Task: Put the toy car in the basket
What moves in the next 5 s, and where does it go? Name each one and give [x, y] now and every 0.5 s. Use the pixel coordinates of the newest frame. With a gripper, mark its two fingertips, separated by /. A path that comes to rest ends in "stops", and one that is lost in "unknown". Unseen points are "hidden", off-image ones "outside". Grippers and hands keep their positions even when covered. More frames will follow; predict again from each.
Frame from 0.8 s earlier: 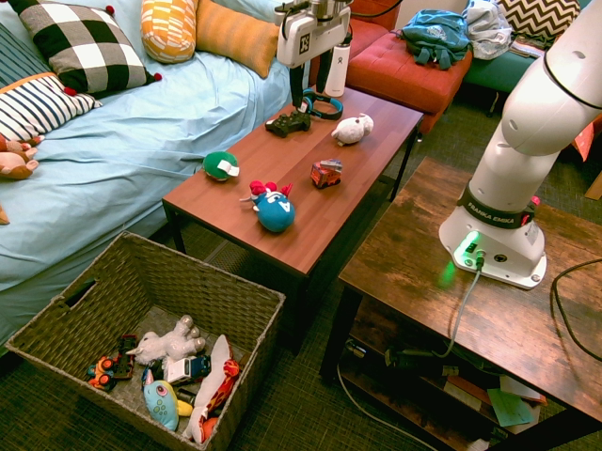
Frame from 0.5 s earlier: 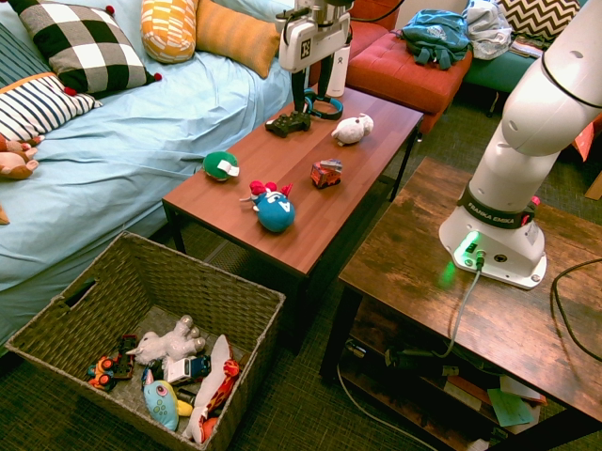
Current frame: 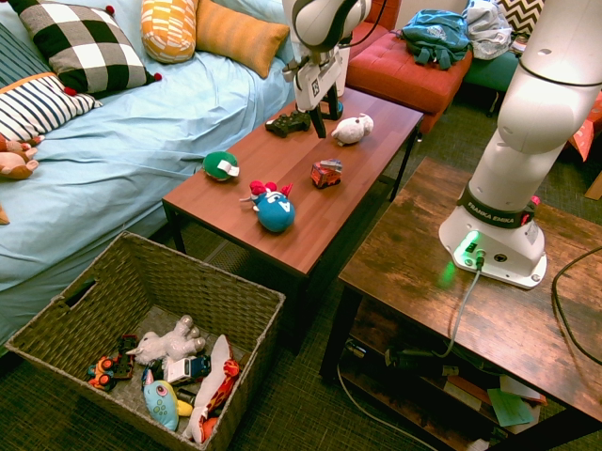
red toy fire truck: [326, 174] [326, 174] [326, 174] [329, 172] [332, 171] [334, 173] [330, 151] [315, 166] [269, 201] [224, 250] [200, 336]
black two-finger robot gripper: [323, 137]/[335, 119] [328, 157]/[339, 140] [328, 170]/[337, 154] [324, 174]/[334, 158] [324, 174]/[332, 159] [325, 172]/[331, 161] [322, 149]/[327, 139] [306, 165]/[311, 152] [259, 201]/[263, 187] [220, 225]/[223, 209] [218, 205]/[219, 181]

